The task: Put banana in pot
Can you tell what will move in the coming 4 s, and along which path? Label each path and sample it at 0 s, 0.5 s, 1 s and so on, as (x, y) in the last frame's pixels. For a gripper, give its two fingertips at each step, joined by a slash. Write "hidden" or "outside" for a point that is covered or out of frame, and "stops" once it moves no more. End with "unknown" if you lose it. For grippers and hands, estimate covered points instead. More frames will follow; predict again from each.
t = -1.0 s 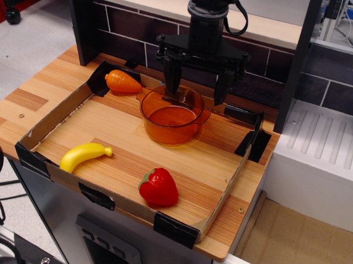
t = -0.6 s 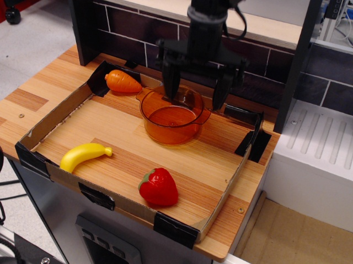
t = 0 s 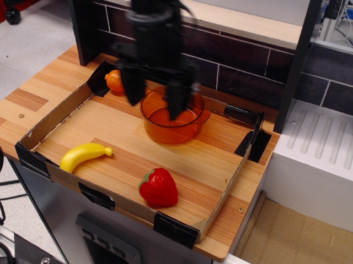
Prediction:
yellow toy banana: (83, 155) (83, 155) (83, 155) (82, 155) (79, 151) (103, 117) (147, 89) (167, 101) (165, 122)
black robot gripper: (133, 104)/(173, 119) (90, 112)/(120, 128) (72, 127)/(97, 146) (69, 144)/(89, 161) (71, 150)/(84, 162) (92, 116)/(109, 126) (133, 90)/(153, 97) (154, 91)/(180, 100) (153, 92)/(189, 106)

